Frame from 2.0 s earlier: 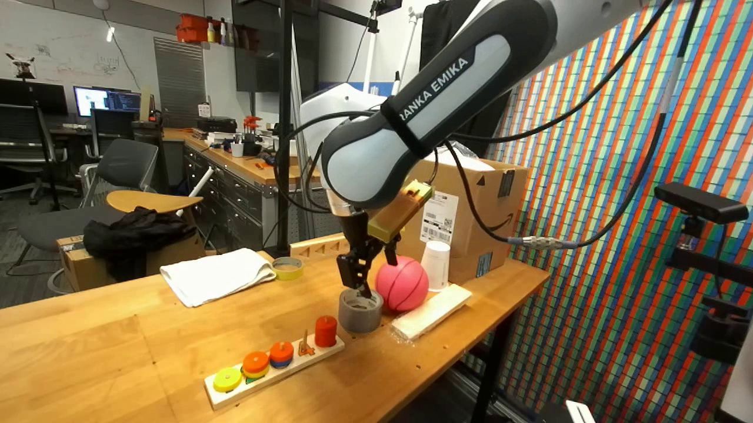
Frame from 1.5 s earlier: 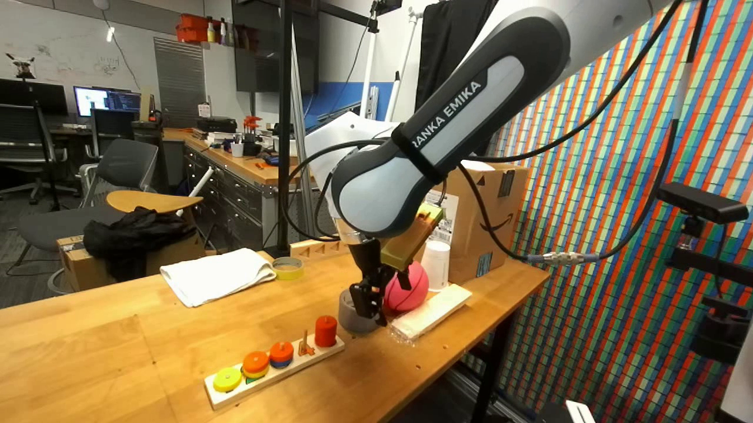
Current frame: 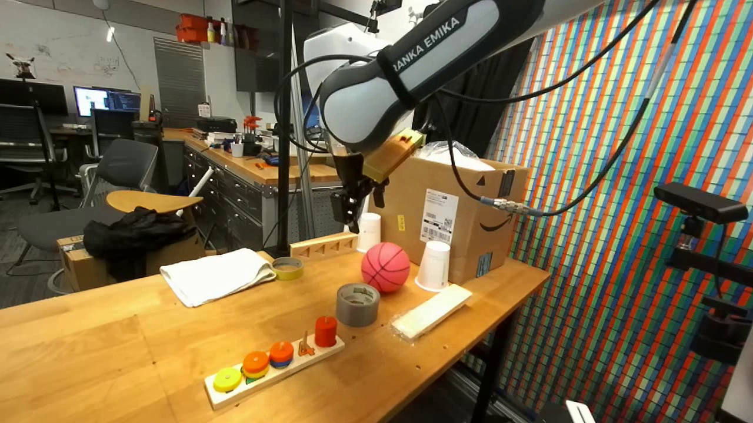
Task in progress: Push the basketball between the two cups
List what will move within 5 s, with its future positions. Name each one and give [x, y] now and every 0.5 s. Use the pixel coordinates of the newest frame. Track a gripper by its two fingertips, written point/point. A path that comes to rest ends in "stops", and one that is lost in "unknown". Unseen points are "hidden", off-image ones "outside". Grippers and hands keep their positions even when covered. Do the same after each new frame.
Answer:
pink basketball: [385, 267] [395, 278] [402, 286] [402, 285] [400, 282] [396, 277] [395, 276] [398, 280] stops
gripper: [379, 207]/[356, 231] [408, 256]/[386, 288] [423, 289]/[401, 324] [410, 294]/[389, 328] [382, 288]/[362, 318] [368, 268]/[347, 293] [358, 243]/[337, 265] [370, 237]/[349, 260] [400, 238]/[377, 260] [420, 261]/[397, 284] [423, 266]/[400, 289]

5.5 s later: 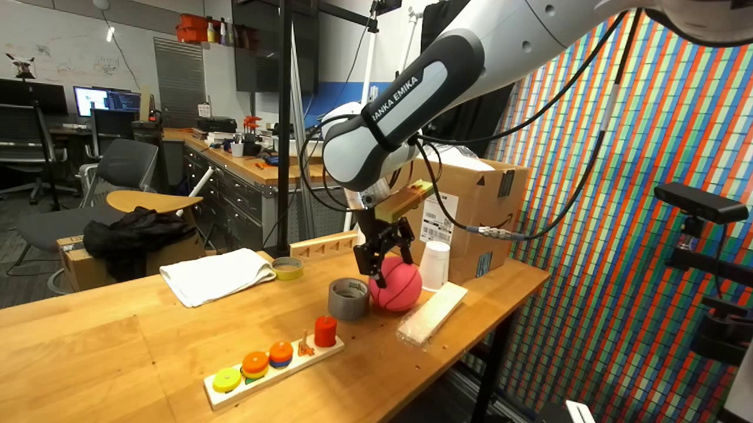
pink basketball: [395, 284] [386, 281] [380, 278] [389, 287] [386, 288] [390, 288] stops
gray duct tape roll: [348, 298] [336, 301] [325, 303] stops
gripper: [409, 264]/[385, 286] [369, 252]/[345, 273] [345, 247]/[322, 268] [336, 249]/[313, 269] [341, 244]/[318, 265] [369, 244]/[345, 265] [414, 248]/[388, 270] [443, 267]/[416, 292] [432, 283]/[405, 310] [414, 297]/[385, 328] [402, 303]/[373, 334]

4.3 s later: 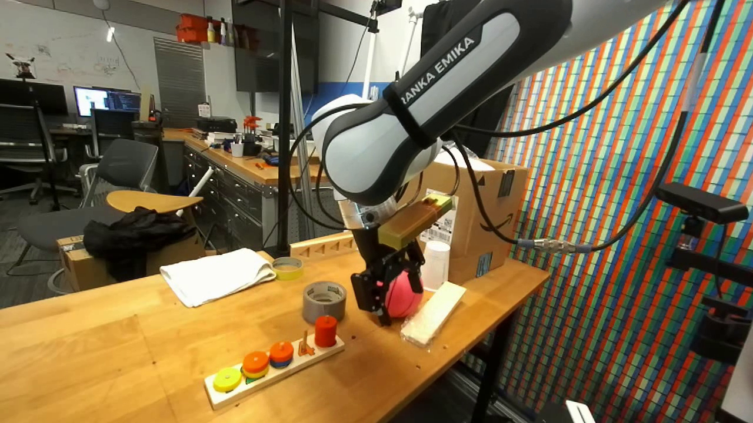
pink basketball: [395, 290] [394, 290] [393, 289] [391, 287] [385, 275] [397, 273] [404, 278] [399, 287] stops
gripper: [417, 291]/[389, 321] [408, 304]/[379, 335] [385, 297]/[356, 325] [378, 286]/[351, 310] [368, 263]/[345, 285] [364, 234]/[343, 255] [371, 244]/[351, 267] [381, 243]/[359, 268] [399, 249]/[376, 275] [421, 266]/[397, 296] [418, 302]/[390, 334]

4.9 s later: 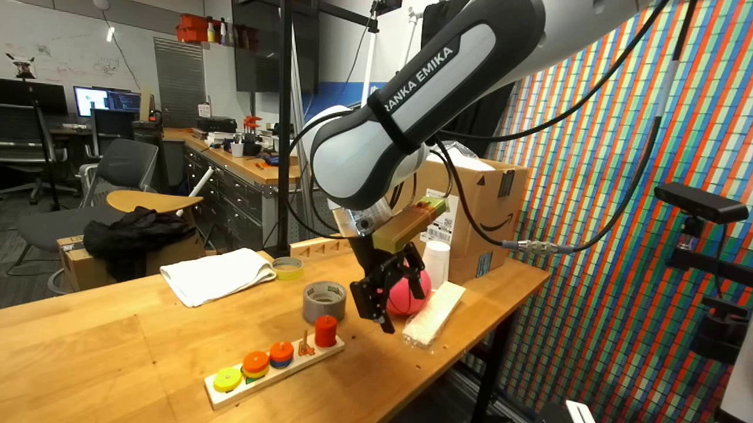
pink basketball: [404, 288] [402, 289] [403, 287] [398, 280] [401, 284] [401, 290] [403, 288] [404, 287] [405, 288] [405, 283] [401, 273]
gripper: [419, 298]/[392, 329] [412, 328]/[382, 360] [414, 340]/[386, 369] [386, 292]/[360, 316] [366, 280]/[340, 301] [366, 281]/[341, 302] [369, 285]/[344, 308] [389, 301]/[363, 326] [404, 309]/[377, 334] [398, 293]/[372, 317] [375, 241]/[351, 261]

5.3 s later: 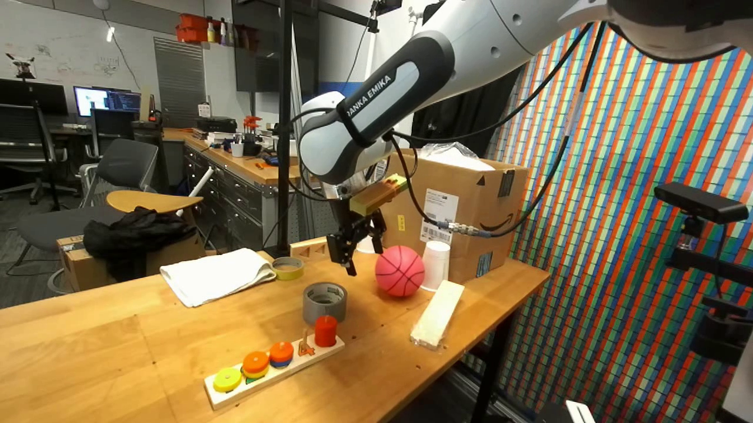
pink basketball: [400, 271] [404, 276] [408, 281] [409, 285] stops
gripper: [379, 253]/[355, 274] [389, 272]/[365, 295] [393, 276]/[369, 301] [392, 282]/[369, 307] [390, 281]/[365, 307] [375, 274]/[351, 297] [378, 282]/[354, 306] [383, 283]/[358, 307] [384, 285]/[360, 310] [366, 266]/[341, 291] [370, 266]/[343, 291]

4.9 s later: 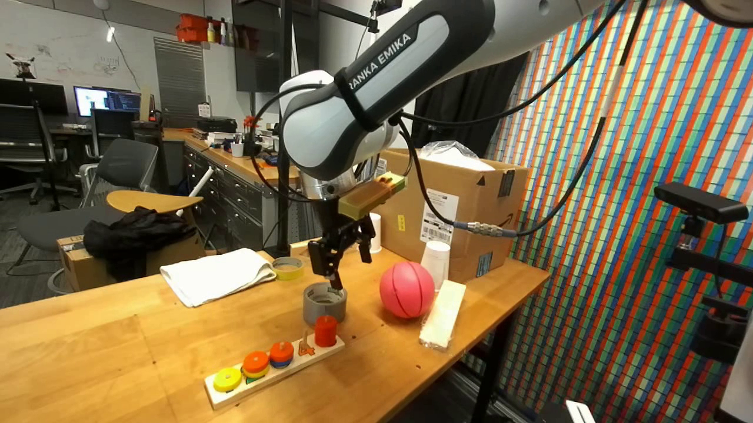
pink basketball: [407, 290] [409, 291] [407, 291] [409, 293] [408, 292] [394, 285] [380, 278] [379, 279] [383, 284] [388, 288] [408, 294]
gripper: [367, 263]/[340, 287] [391, 281]/[364, 307] [403, 283]/[375, 310] [413, 292]/[385, 319] [413, 290]/[384, 316] [381, 272]/[354, 294] [359, 270]/[333, 289] [358, 279]/[333, 299] [364, 288]/[338, 310] [366, 287]/[339, 311] [381, 288]/[353, 312]

